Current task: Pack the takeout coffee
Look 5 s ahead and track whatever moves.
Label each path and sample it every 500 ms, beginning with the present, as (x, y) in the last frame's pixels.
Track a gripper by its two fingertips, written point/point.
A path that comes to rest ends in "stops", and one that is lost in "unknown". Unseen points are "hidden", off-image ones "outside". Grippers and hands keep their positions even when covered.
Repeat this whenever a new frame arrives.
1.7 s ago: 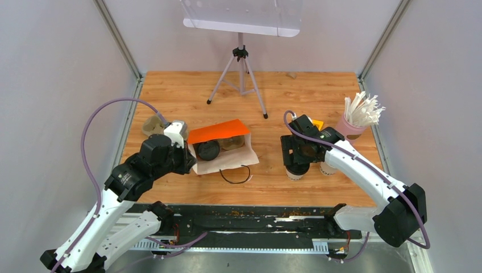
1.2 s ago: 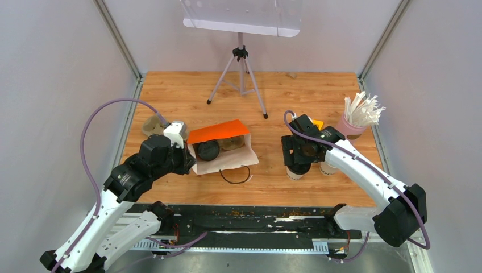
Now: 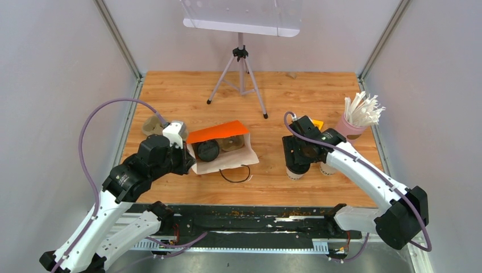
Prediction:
coffee cup with black lid: (296, 168) (292, 158) (262, 160) (233, 162) (220, 161) (222, 158) (226, 156) (230, 157) (232, 154) stops
robot's left gripper: (195, 160)/(195, 160) (193, 161)/(193, 161) (190, 161)/(190, 161) (190, 161)/(190, 161) (190, 162)/(190, 162) (190, 163)/(190, 163) (191, 163)/(191, 163) (193, 167)/(193, 167) (194, 169)/(194, 169) stops
robot's right gripper: (289, 162)/(308, 160) (288, 156)/(307, 151) (274, 165)/(287, 147) (241, 178)/(248, 152) (231, 180)/(230, 154) (230, 175)/(224, 154) (235, 173)/(229, 153) (238, 172)/(232, 153) (239, 168)/(235, 149) (238, 165)/(233, 146) (238, 163)/(233, 145)

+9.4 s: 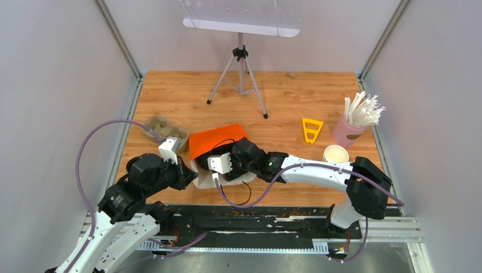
robot's right gripper: (234, 161)/(232, 141) (235, 162)/(232, 141) (236, 161)/(235, 142) (235, 156)/(235, 150) (231, 151)/(231, 149) (232, 149)/(232, 147) (232, 149)/(232, 147) (236, 150)/(236, 148) (237, 150)/(237, 147) (240, 153)/(241, 147) (246, 141)/(250, 131)

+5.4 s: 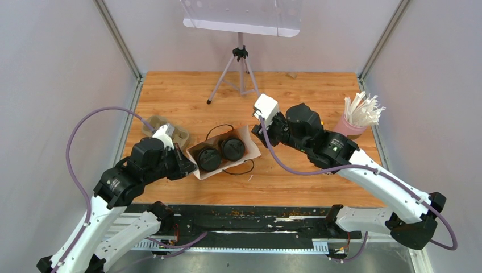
orange paper bag: (222, 152) (222, 152) (221, 149) (220, 149) (219, 149) (217, 149) (215, 148) (213, 147) (207, 146) stops
coffee cup with black lid: (232, 148) (233, 148) (231, 148) (230, 148) (230, 149) (229, 149) (228, 148) (225, 147) (219, 146) stops
robot's left gripper: (197, 167)/(197, 167) (199, 166)/(199, 166) (200, 165)/(200, 165) (200, 164)/(200, 164) (196, 164)/(196, 164) (193, 162)/(193, 162) (190, 160)/(191, 160) (187, 159)/(189, 157) (183, 157)/(186, 155) (176, 155)/(184, 150) (157, 144)/(177, 136)
robot's right gripper: (253, 131)/(260, 120) (254, 130)/(264, 119) (258, 130)/(268, 120) (259, 130)/(269, 120) (259, 130)/(269, 120) (259, 130)/(269, 120) (261, 130)/(271, 119) (262, 130)/(272, 119) (262, 126)/(273, 115) (266, 122)/(278, 112) (309, 102)/(325, 99)

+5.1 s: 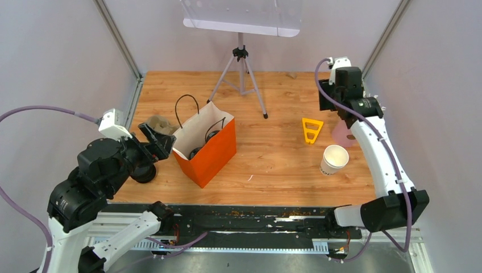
white wrapped straw: hidden hidden hidden (352, 113) (344, 111) (316, 104) (263, 90) (229, 111) (222, 127) stops
robot's left gripper: (153, 143)/(174, 136) (152, 148)/(174, 143) (151, 148)/(174, 144) (149, 149)/(171, 144) (148, 149)/(170, 146) (152, 148)/(175, 145) (153, 147)/(175, 144) (147, 144)/(170, 142) (147, 144)/(171, 143) (149, 145)/(174, 146) (150, 147)/(175, 148)
robot's right gripper: (324, 101)/(340, 99) (341, 108)/(355, 106) (348, 112)/(352, 111) (354, 106)/(355, 106) (361, 96)/(361, 96) (341, 93)/(341, 93) (288, 73)/(289, 73) (239, 89)/(239, 89) (235, 91)/(243, 93) (325, 85)/(342, 85) (359, 98)/(373, 99)

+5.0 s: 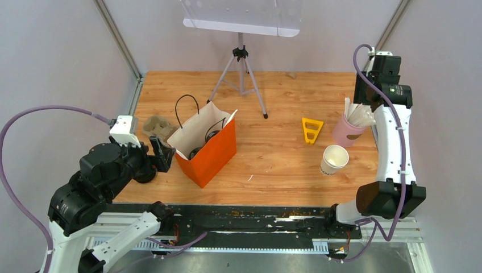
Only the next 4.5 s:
white wrapped straw: (359, 115) (359, 115) (359, 115) (357, 112) (346, 108) (333, 104) (291, 104) (238, 104) (243, 83) (233, 104)
robot's left gripper: (150, 147)/(174, 148) (154, 149)/(178, 150) (155, 149)/(179, 150) (154, 146)/(178, 148) (152, 141)/(177, 144) (153, 142)/(177, 146) (151, 141)/(176, 145) (147, 142)/(172, 145) (141, 144)/(166, 145) (140, 144)/(166, 145)
robot's right gripper: (361, 98)/(375, 99) (363, 103)/(373, 104) (365, 106)/(369, 106) (367, 102)/(367, 102) (362, 90)/(363, 90) (361, 100)/(362, 100) (308, 93)/(308, 93) (246, 90)/(246, 89) (259, 68)/(259, 68) (239, 85)/(239, 84)

